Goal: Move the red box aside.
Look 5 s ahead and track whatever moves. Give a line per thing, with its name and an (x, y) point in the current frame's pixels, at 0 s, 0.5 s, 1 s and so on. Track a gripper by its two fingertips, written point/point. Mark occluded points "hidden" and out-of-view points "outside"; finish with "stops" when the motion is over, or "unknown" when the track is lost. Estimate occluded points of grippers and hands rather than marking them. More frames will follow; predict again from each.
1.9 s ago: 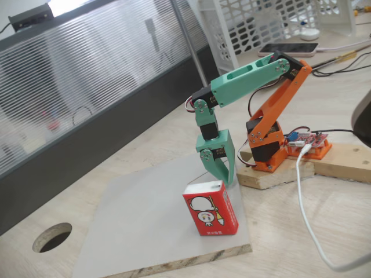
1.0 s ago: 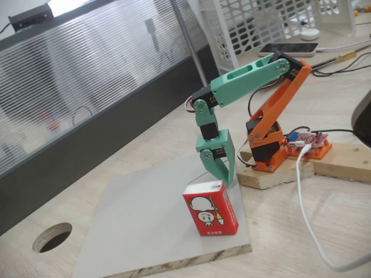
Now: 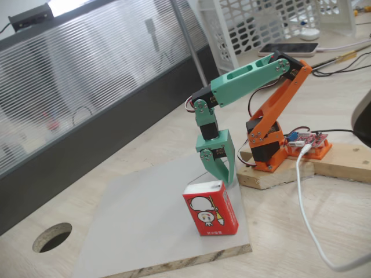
red box with snowman print: (211, 209) (211, 209) (211, 209) (211, 209) (211, 209) (211, 209) (211, 209) (211, 209) (211, 209) (211, 209) (206, 246)
mint green gripper: (228, 185)/(231, 184) (228, 185)/(231, 184) (228, 185)/(231, 184) (228, 185)/(231, 184) (228, 185)/(231, 184) (227, 185)/(230, 184) (222, 186)/(226, 185) (222, 188)/(225, 187) (227, 192)/(230, 191) (231, 196)/(234, 194) (228, 214)/(231, 213)

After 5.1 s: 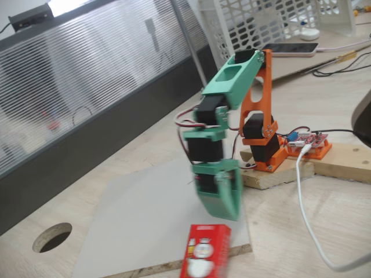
red box with snowman print: (205, 255) (202, 274) stops
mint green gripper: (227, 218)/(230, 217) (229, 225)/(231, 224) (205, 210)/(208, 209) (224, 193)/(227, 192) (233, 186)/(236, 185) (227, 182)/(230, 181) (225, 179)/(228, 178) stops

